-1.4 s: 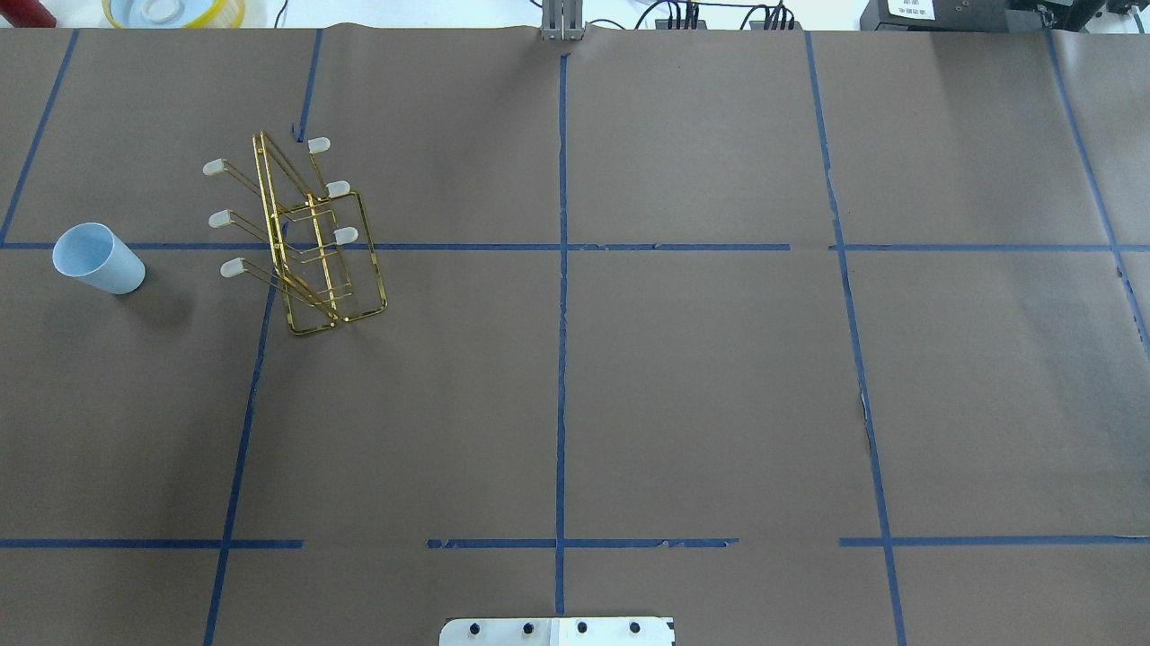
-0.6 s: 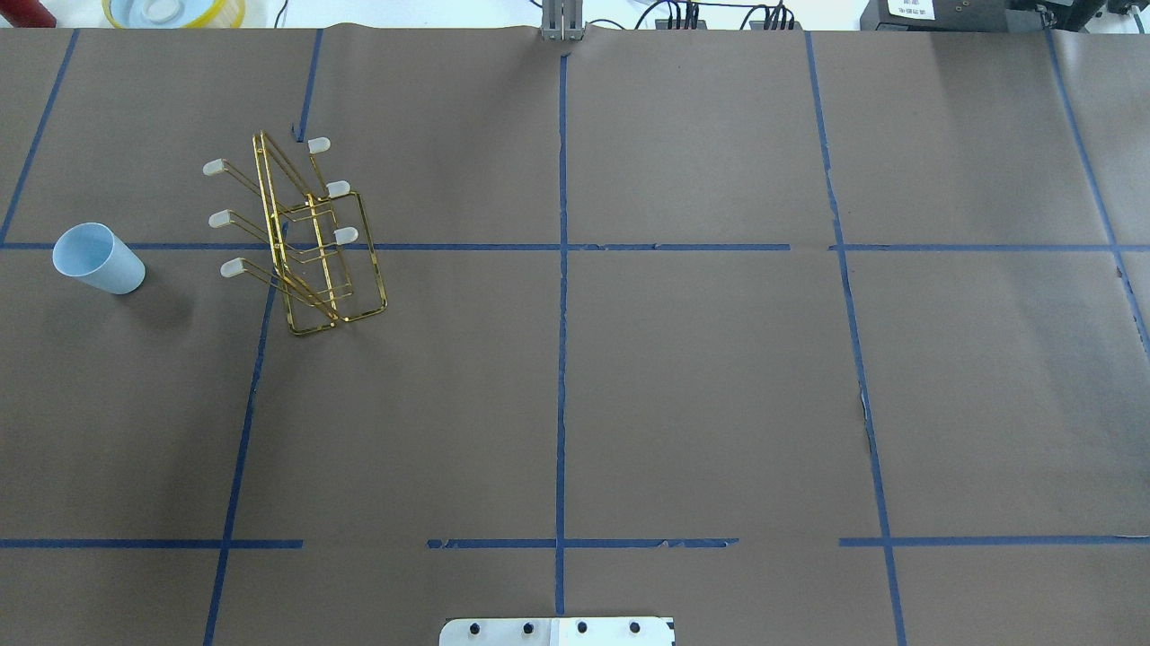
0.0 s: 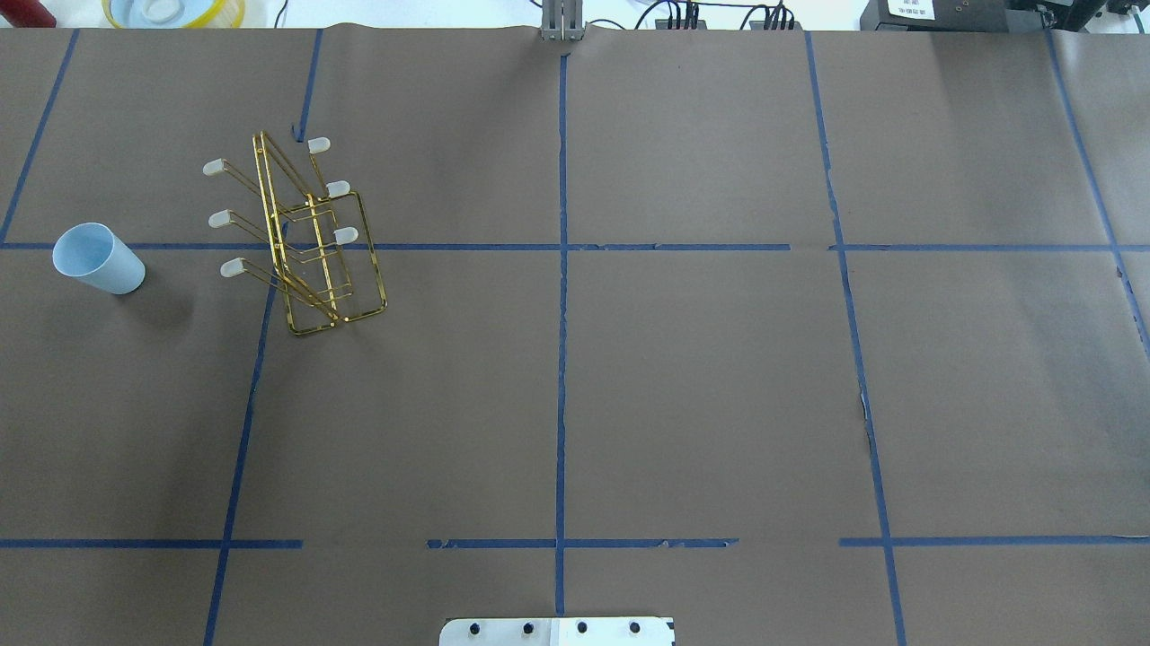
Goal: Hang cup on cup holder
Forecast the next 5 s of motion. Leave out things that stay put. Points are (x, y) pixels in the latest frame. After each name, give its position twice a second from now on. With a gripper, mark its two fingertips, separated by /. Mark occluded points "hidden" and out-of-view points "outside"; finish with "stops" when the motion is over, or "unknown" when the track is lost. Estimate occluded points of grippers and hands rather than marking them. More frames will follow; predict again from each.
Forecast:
robot's left gripper: outside outside outside outside outside outside outside (6, 220)/(78, 214) (21, 244)/(91, 237) (6, 245)/(79, 239) (20, 255)/(93, 251)

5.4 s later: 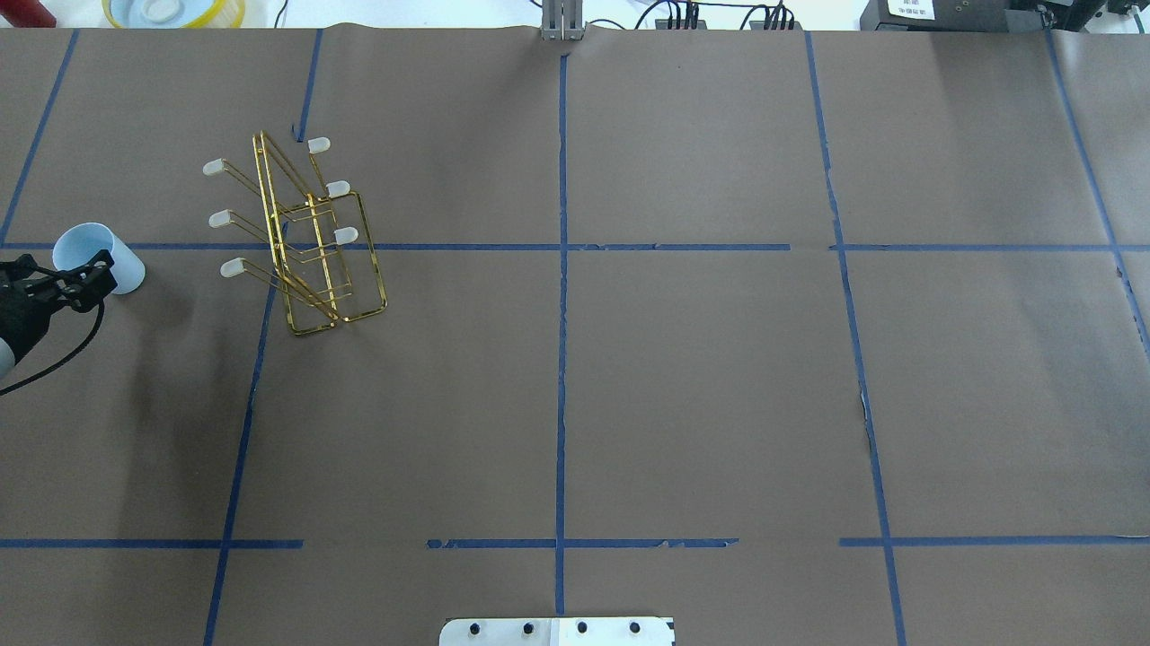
light blue cup: (99, 258) (99, 258) (99, 258) (99, 258) (99, 256) (99, 253) (100, 251) (100, 250) (101, 236) (86, 221) (68, 206)
robot's left gripper: (35, 262)/(106, 259) (41, 267)/(111, 264) (59, 268)/(128, 266) (63, 268)/(131, 265) (67, 262)/(135, 259) (78, 260)/(144, 256) (87, 265)/(151, 261) (97, 267)/(150, 263) (104, 252)/(148, 248) (100, 235)/(146, 233) (77, 216)/(131, 225)

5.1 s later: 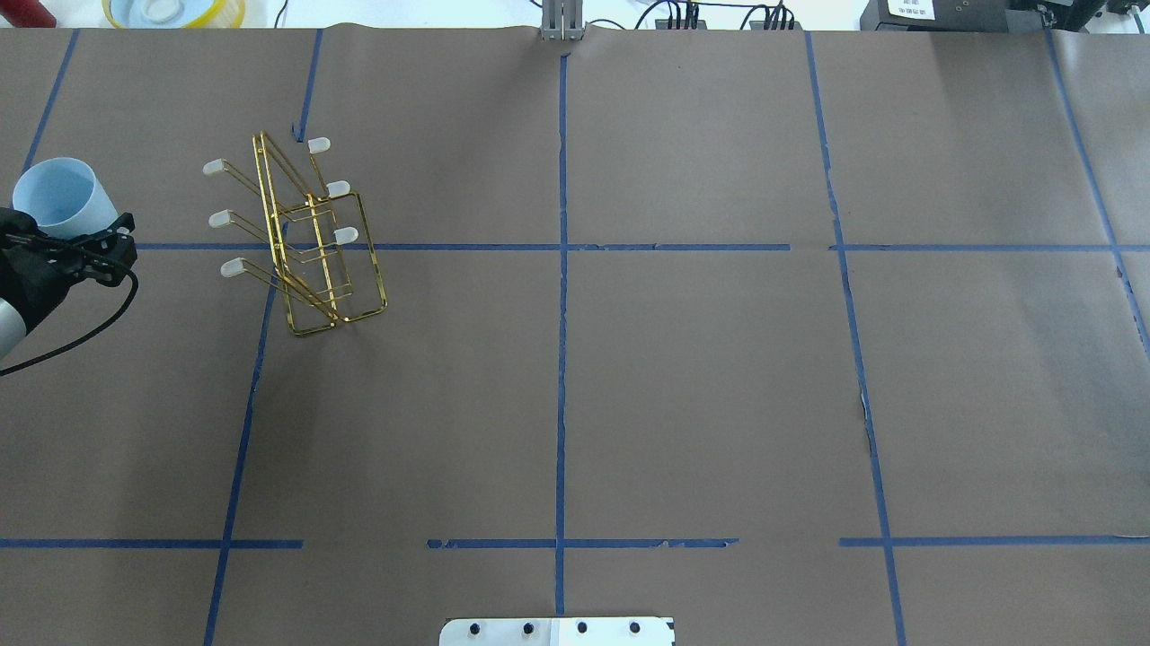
light blue cup: (65, 201) (58, 177) (62, 178) (68, 189) (83, 204) (111, 215) (145, 230) (167, 241) (179, 248) (191, 255) (206, 263)
robot's left gripper: (73, 210)/(128, 221) (36, 177)/(101, 203) (11, 145)/(70, 187) (4, 149)/(44, 193) (27, 152)/(41, 191) (69, 163)/(60, 194) (128, 184)/(109, 210) (148, 193)/(127, 217) (158, 202)/(135, 223) (176, 214)/(151, 234) (194, 221)/(166, 239)

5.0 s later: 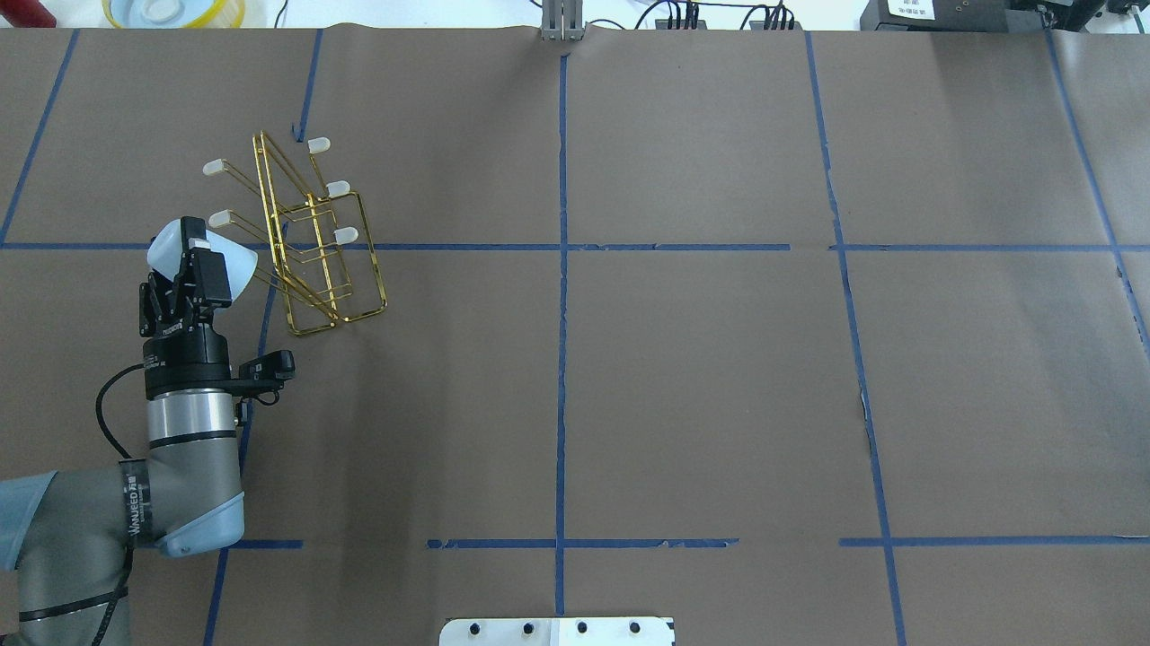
light blue cup: (205, 262) (226, 274) (234, 278) (241, 281) stops
robot's left gripper: (193, 221)/(165, 239) (216, 234)/(186, 250) (224, 237)/(194, 253) (231, 239)/(189, 262) (204, 232)/(165, 257) (113, 222)/(99, 252) (41, 224)/(88, 256) (25, 244)/(121, 266) (85, 277)/(174, 284) (122, 286)/(196, 286) (73, 221)/(149, 244)

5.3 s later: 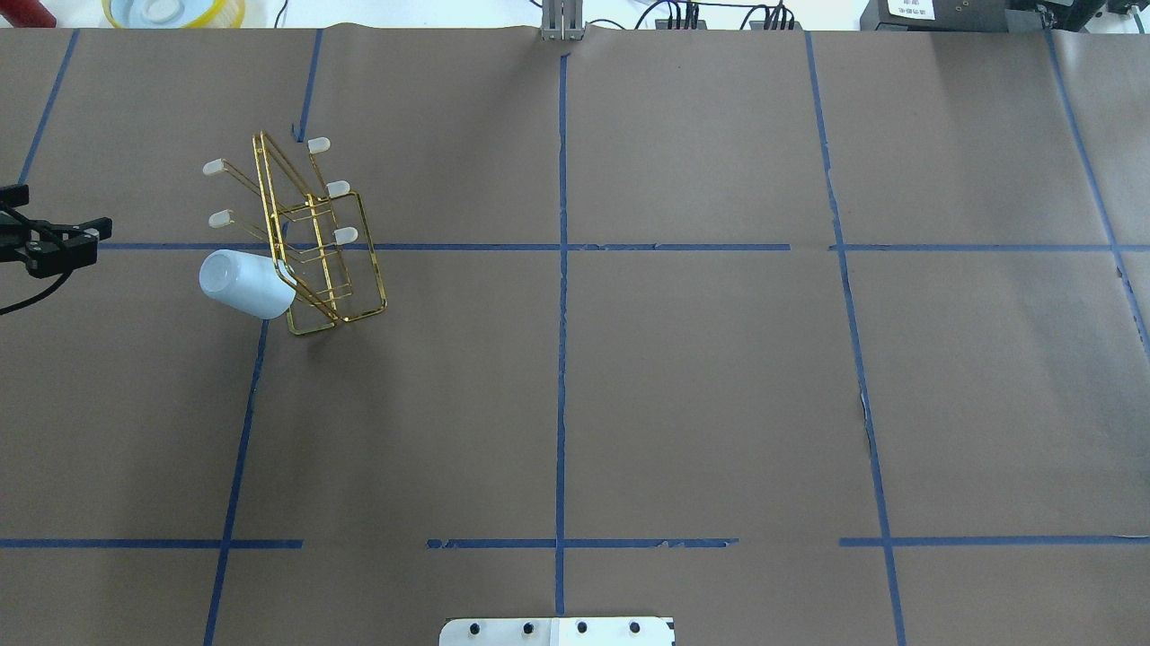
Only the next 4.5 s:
robot's left gripper: (30, 195)/(106, 226) outside outside outside outside outside outside outside outside outside

